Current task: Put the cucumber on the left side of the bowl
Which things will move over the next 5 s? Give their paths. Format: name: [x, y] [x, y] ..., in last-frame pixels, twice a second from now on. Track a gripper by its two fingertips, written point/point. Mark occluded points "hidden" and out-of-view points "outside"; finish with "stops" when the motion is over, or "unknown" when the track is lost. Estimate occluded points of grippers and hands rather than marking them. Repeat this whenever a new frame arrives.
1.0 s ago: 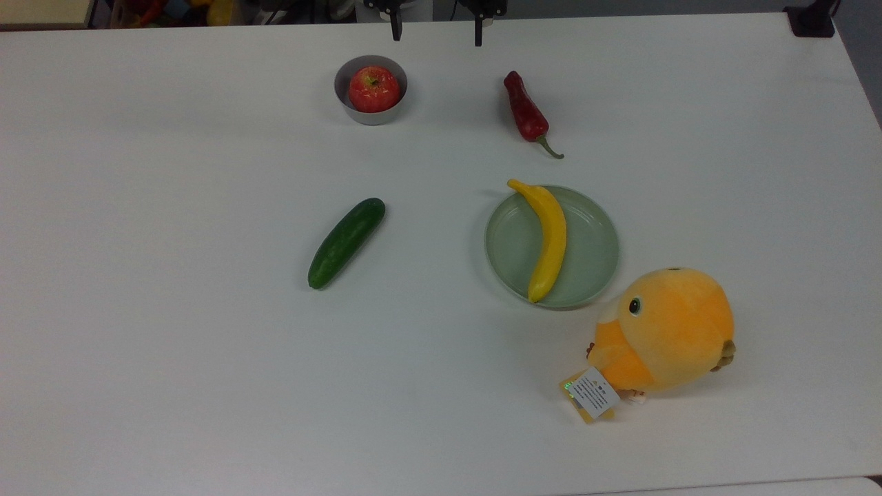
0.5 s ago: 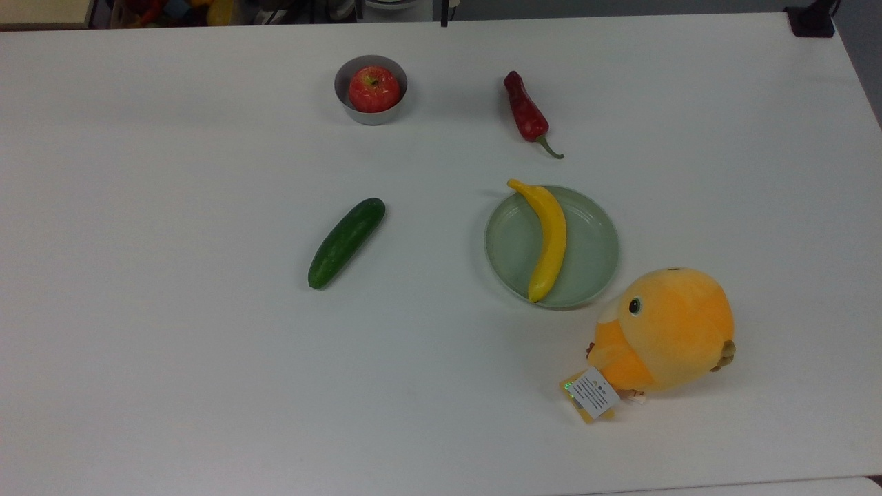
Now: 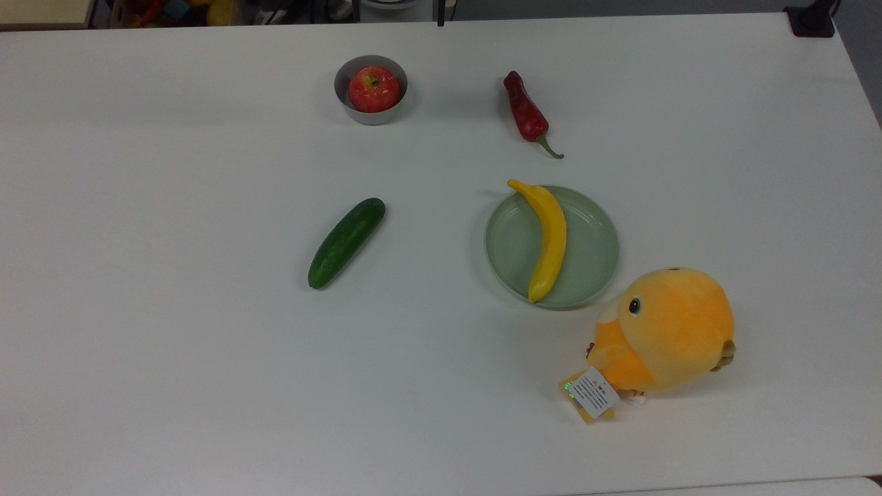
green cucumber: [346, 242] [346, 242] [346, 242] [346, 242] [346, 242] [343, 242] [351, 232] [427, 180] [468, 110] [452, 103] [447, 113]
gripper: [362, 17]/[437, 22] [366, 50]/[436, 61] [305, 130]/[364, 152] [290, 203]/[342, 228] [314, 220]/[362, 247] [332, 231]/[357, 246] [340, 226]/[366, 241] [414, 174]/[443, 184] [453, 97]/[484, 100] [437, 89]/[466, 89] [416, 87]/[465, 86]

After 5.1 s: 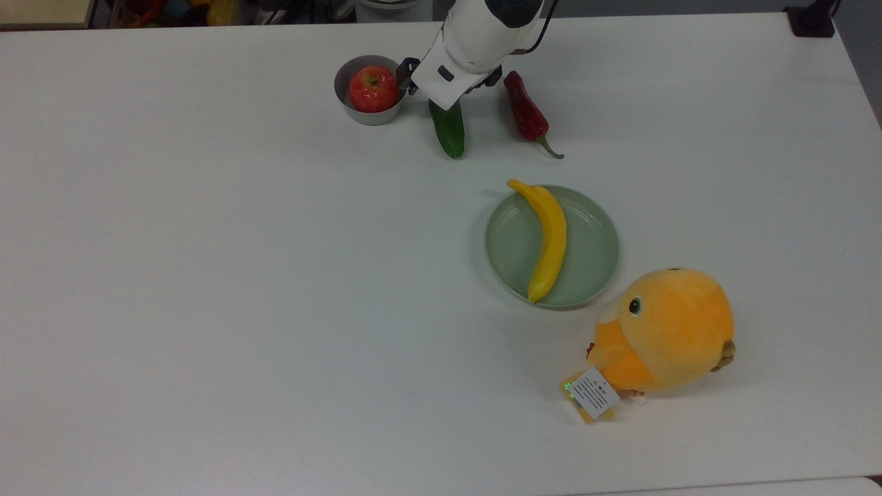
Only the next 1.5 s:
gripper: [415, 87]/[466, 86] [416, 87]/[470, 87] [388, 84]/[454, 97] [350, 93]/[419, 107]

